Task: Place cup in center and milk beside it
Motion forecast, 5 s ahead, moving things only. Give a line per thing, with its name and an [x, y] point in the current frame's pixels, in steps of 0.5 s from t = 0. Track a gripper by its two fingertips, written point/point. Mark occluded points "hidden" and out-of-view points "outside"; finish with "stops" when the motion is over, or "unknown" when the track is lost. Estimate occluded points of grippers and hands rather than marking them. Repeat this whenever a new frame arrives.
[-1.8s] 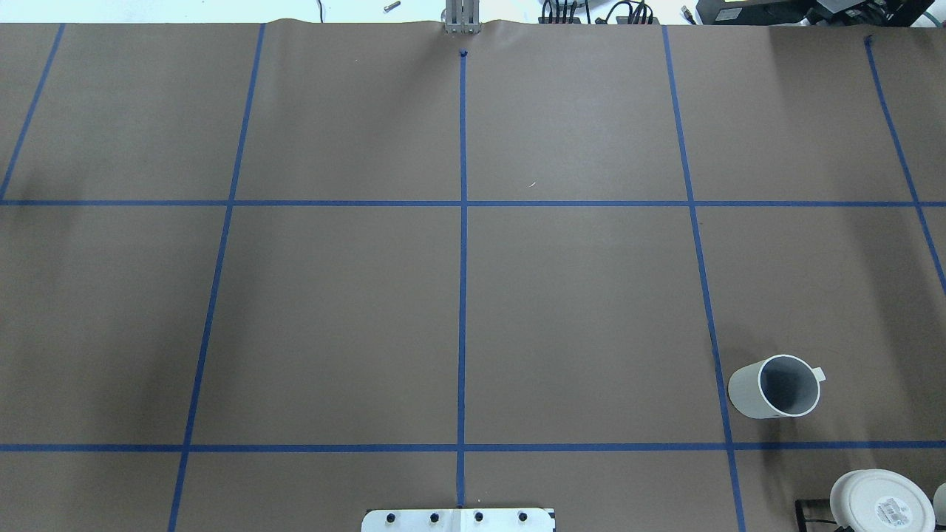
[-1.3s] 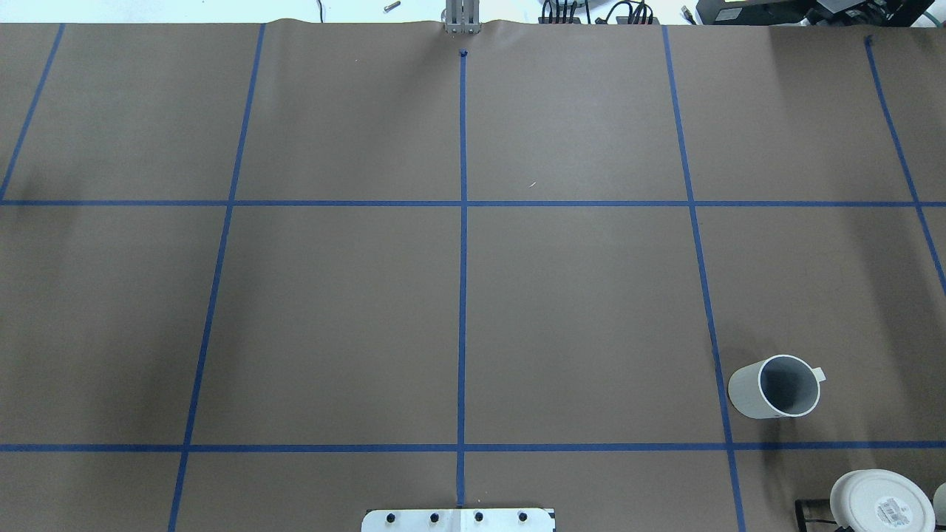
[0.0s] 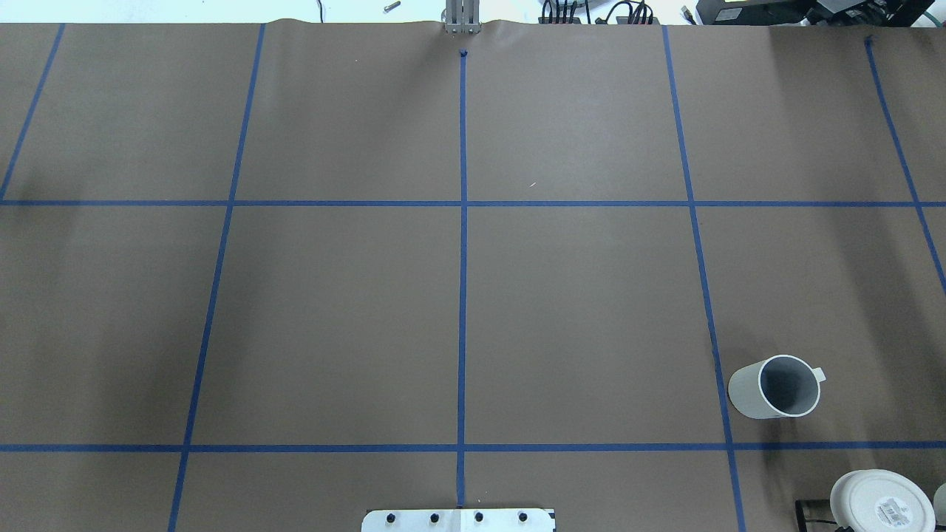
white mug: [776, 387] [776, 387] [776, 387] [776, 387] [776, 387] [776, 387] [776, 387] [776, 387] [773, 388] [766, 373] [735, 295]
robot's right gripper: outside outside [889, 181]/[938, 167] [833, 246]/[882, 236] [825, 322]/[876, 317] [803, 342]/[858, 348] [782, 367]/[838, 373] [784, 389]/[841, 395] [783, 398]/[824, 401] [804, 383]/[807, 383] [776, 303]/[778, 304]

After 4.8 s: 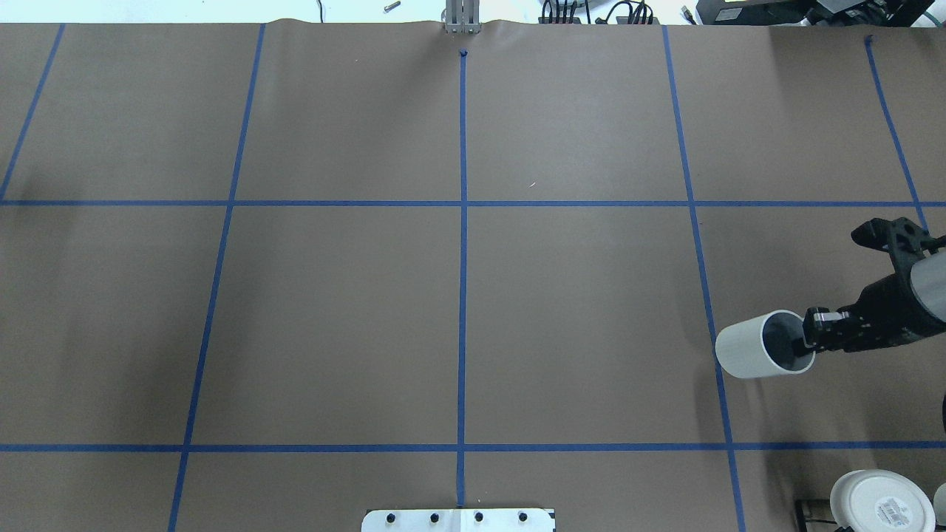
white mug: [764, 344] [691, 236] [584, 201] [491, 187] [471, 203] [477, 208] stops
robot's right gripper: [799, 350]/[801, 351] [726, 245]/[729, 246] [602, 189]/[605, 190] [516, 192]/[519, 192] [496, 203]/[499, 204] [498, 206]/[507, 207] [488, 157]/[541, 165] [561, 105]/[624, 119] [609, 113]/[671, 125] stops

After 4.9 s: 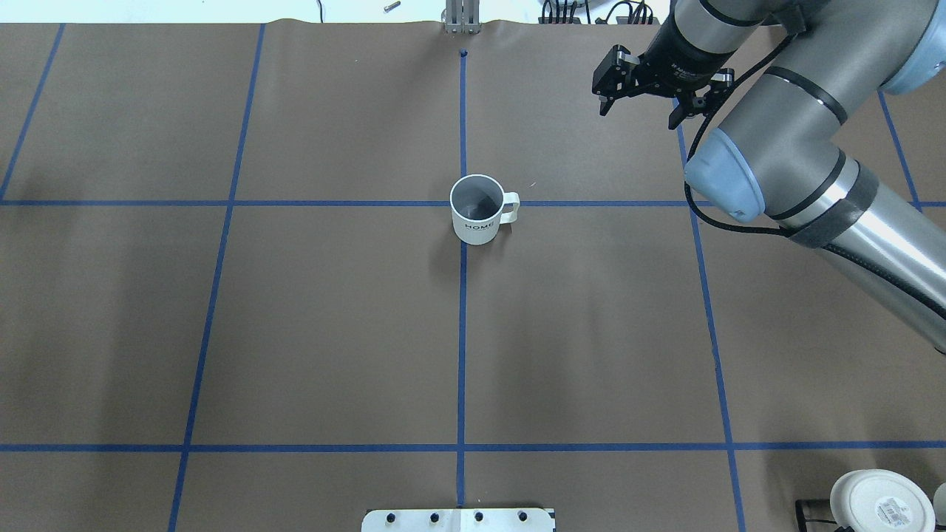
blue and white milk carton: hidden hidden hidden hidden hidden hidden hidden hidden [185, 105] [306, 145] [384, 180]
robot's left gripper: outside outside outside outside outside outside outside outside/[16, 80] [146, 87]/[177, 86] [290, 131]/[320, 130] [374, 167]/[403, 165]
robot's right gripper: [606, 112]/[669, 124] [608, 115]/[670, 127] [609, 118]/[671, 130] [607, 119]/[670, 131] [603, 122]/[666, 134] [603, 126]/[666, 138] [621, 130]/[684, 143] [654, 133]/[717, 147] [687, 132]/[751, 143] [701, 138]/[764, 147] [707, 141]/[771, 150]

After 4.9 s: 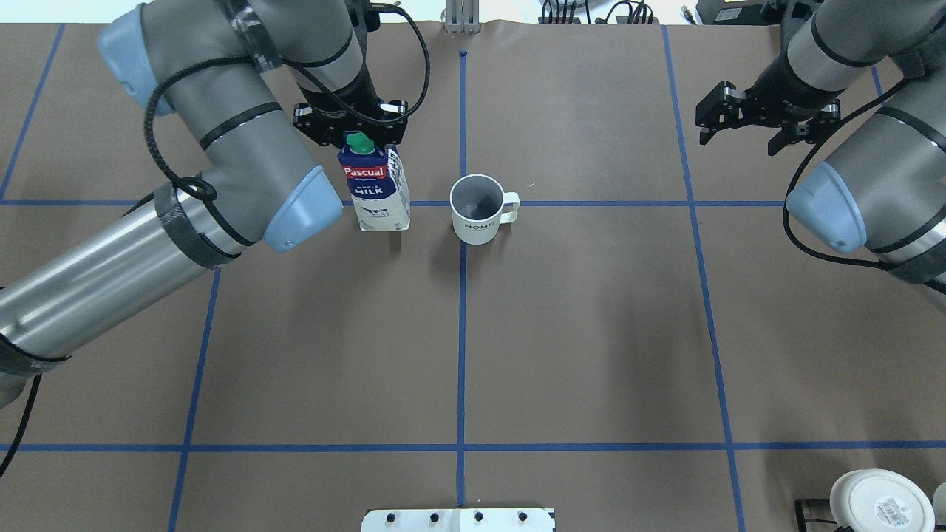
blue and white milk carton: [375, 177] [413, 191] stops
robot's left gripper: [361, 163]/[390, 161] [402, 179]/[430, 178] [407, 181]/[435, 179] [387, 175]/[447, 172] [345, 150]/[410, 144] [159, 117]/[230, 118] outside outside outside outside outside
robot's right gripper: [706, 140]/[769, 149] [710, 144]/[774, 152] [711, 145]/[774, 153] [711, 144]/[775, 152] [726, 146]/[790, 154] [790, 134]/[856, 135] [922, 135]/outside outside outside outside outside

